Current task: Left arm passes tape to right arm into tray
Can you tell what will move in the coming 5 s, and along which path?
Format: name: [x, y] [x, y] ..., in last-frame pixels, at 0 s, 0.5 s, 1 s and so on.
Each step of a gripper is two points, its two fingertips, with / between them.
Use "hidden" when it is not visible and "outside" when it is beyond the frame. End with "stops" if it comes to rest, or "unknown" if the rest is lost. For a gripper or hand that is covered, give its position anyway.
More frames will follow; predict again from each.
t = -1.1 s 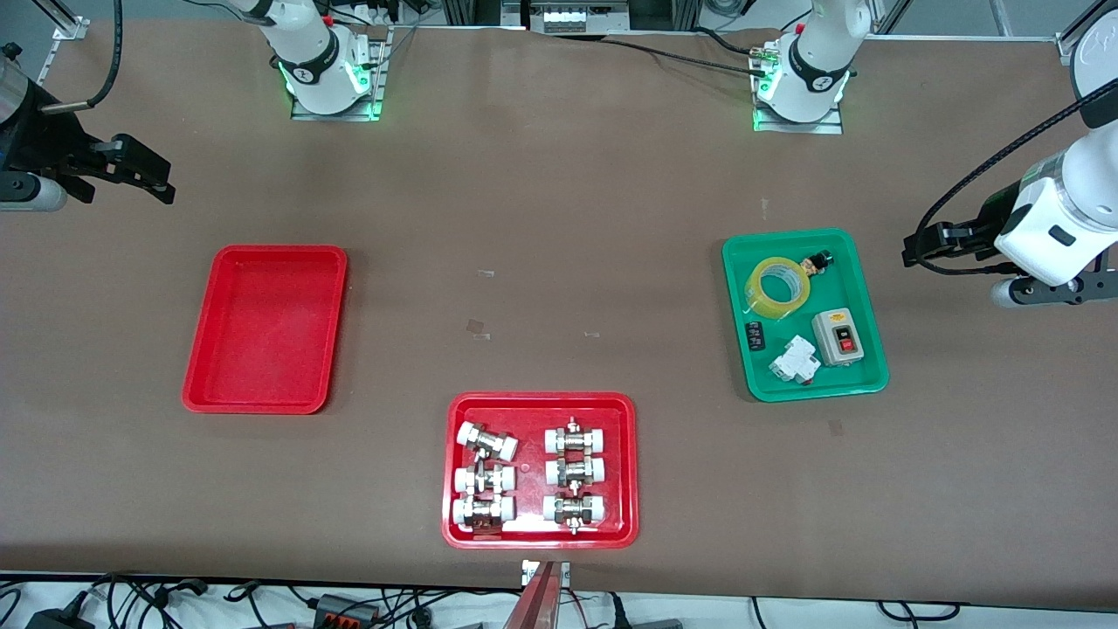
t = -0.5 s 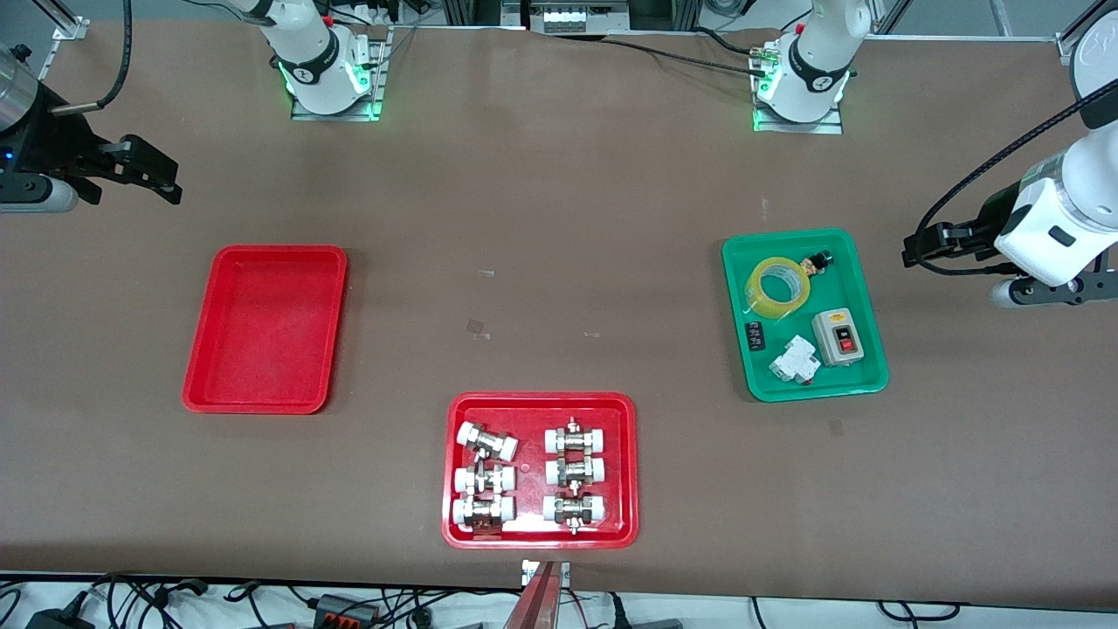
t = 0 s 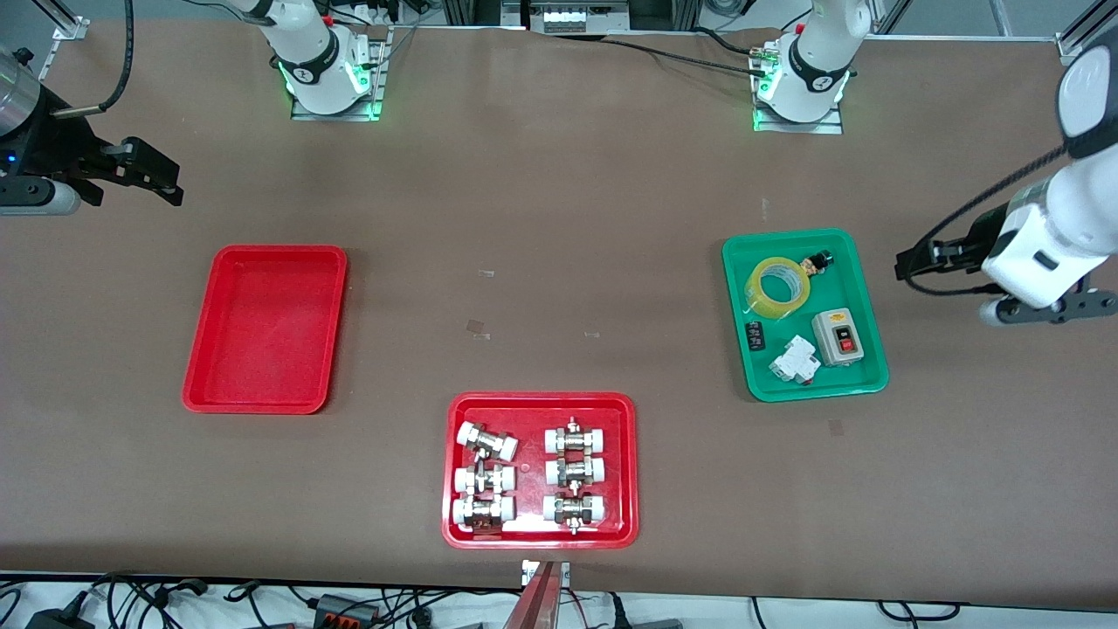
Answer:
yellow tape roll: [777, 287] [777, 287] [777, 287] [777, 287] [777, 287] [775, 285] [771, 283] [706, 280] [617, 288] [524, 300] [488, 319]
robot's left gripper: [898, 274]/[962, 268] [844, 303]/[898, 298] [782, 293]/[828, 286] [775, 289]/[818, 281] [776, 287]/[811, 279] [788, 284]/[797, 280] [790, 276]/[800, 273] [738, 280]/[750, 278] [624, 277]/[635, 275] [541, 292]/[551, 288] [480, 307]/[487, 299]
robot's right gripper: [103, 199]/[176, 199] [103, 199]/[176, 199] [103, 199]/[177, 199] [103, 199]/[177, 199] [103, 199]/[177, 199] [103, 199]/[177, 199] [103, 199]/[177, 199] [94, 199]/[168, 200] [144, 210]/[210, 207] [249, 239]/[291, 222] [328, 307]/[357, 290]

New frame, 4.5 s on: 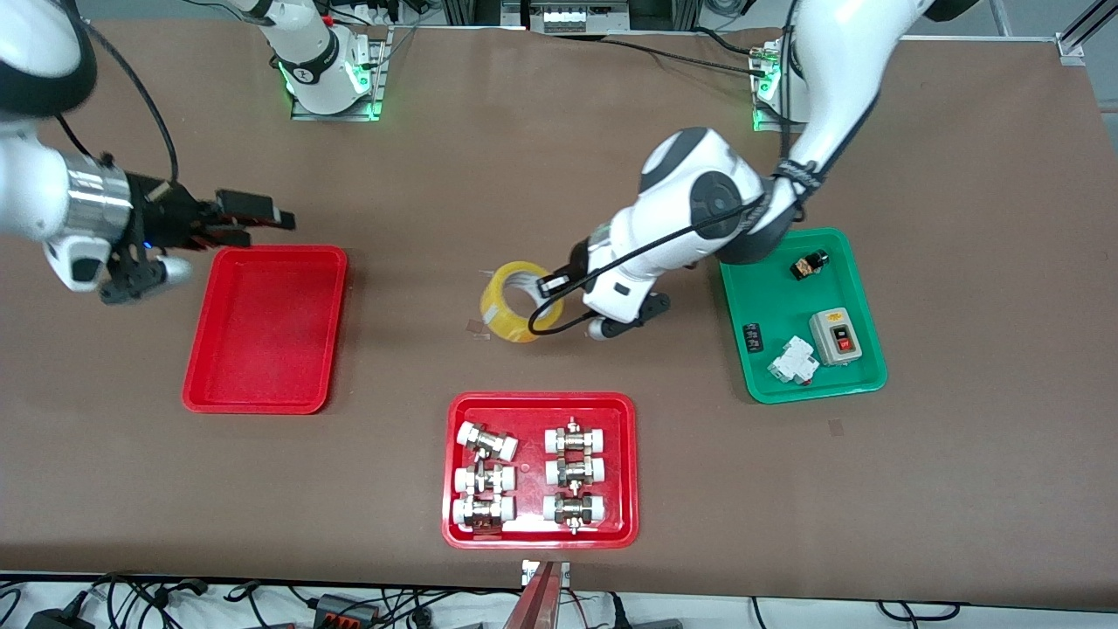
yellow tape roll: [521, 301] [487, 320] [461, 333] [461, 332] [463, 335] [457, 342] [404, 341] [307, 325] [285, 320] [280, 320] [276, 320]
robot's left gripper: [538, 293]/[548, 288] [479, 308]/[486, 299] [473, 318]/[478, 309] [470, 314]/[475, 306] [472, 317]/[477, 309] [497, 362]/[517, 333] [598, 400]/[635, 370] [719, 356]/[772, 354] [849, 282]/[915, 281] [832, 255]/[900, 255] [881, 261]/[948, 257]
robot's right gripper: [252, 241]/[293, 224] [331, 308]/[361, 291] [397, 328]/[429, 309] [423, 334]/[452, 319] [425, 337]/[444, 327] [428, 337]/[447, 327] [354, 341]/[371, 334] [266, 320]/[278, 313] [249, 315]/[263, 304] [223, 333]/[257, 309] [177, 303]/[231, 290]

